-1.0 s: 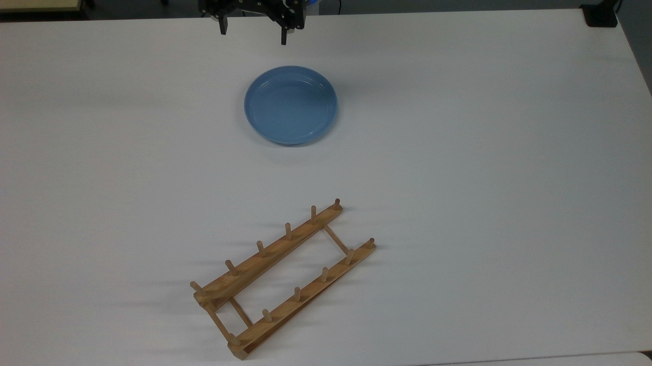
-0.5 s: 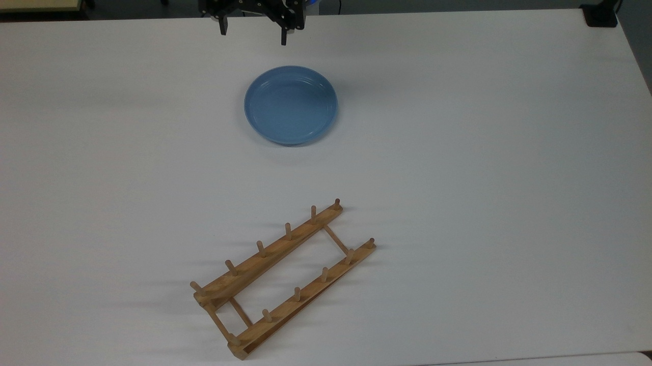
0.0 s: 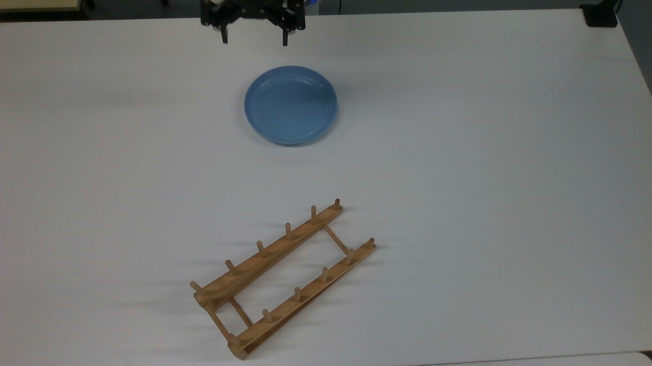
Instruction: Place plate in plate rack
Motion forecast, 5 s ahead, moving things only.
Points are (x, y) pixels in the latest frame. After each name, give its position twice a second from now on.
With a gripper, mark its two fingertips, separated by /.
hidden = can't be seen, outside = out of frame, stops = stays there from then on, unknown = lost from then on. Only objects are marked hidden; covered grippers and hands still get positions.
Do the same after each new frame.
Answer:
blue plate: (290, 106) (290, 106) (290, 106) (292, 107) (297, 118) (306, 133) (323, 150) (292, 186) (271, 222) (280, 242) (288, 255)
gripper: (228, 39)/(282, 41) (234, 84)/(281, 75) (238, 113)/(274, 102) (252, 122)/(259, 120) (253, 125)/(256, 123) (259, 131)/(261, 131) (267, 131)/(270, 131) (238, 145)/(242, 147) (218, 165)/(221, 167) (232, 190)/(235, 192) (241, 203)/(254, 211)

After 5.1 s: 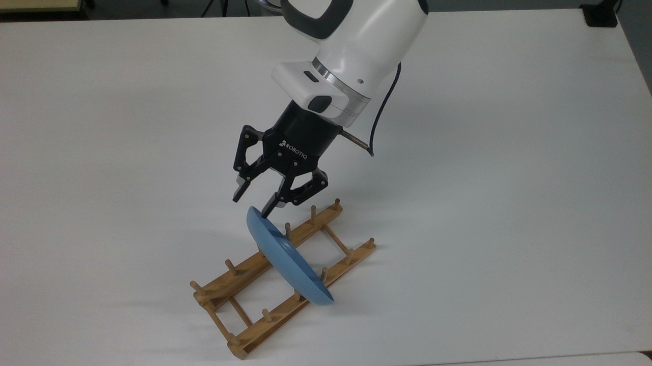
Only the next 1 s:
gripper: (237, 200)/(260, 213) (251, 174)/(304, 204) (270, 120)/(325, 141)

